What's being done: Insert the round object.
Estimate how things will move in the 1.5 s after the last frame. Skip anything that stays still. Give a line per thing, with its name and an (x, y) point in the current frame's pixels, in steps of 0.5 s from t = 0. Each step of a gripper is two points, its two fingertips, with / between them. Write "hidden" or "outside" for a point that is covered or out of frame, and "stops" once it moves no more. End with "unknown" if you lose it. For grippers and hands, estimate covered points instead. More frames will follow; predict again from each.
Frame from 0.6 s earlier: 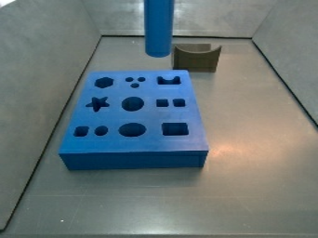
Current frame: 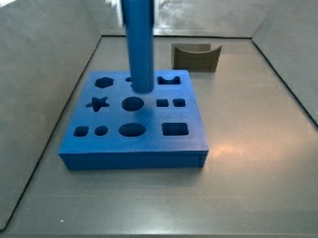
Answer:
blue cylindrical peg: (140, 41) (134, 59) (127, 73) (123, 81)
blue block with shaped holes: (135, 120) (135, 120) (131, 120) (129, 120)
robot gripper: (122, 26)/(155, 25) (115, 46)/(147, 44) (109, 62)/(140, 60) (106, 71)/(135, 70)

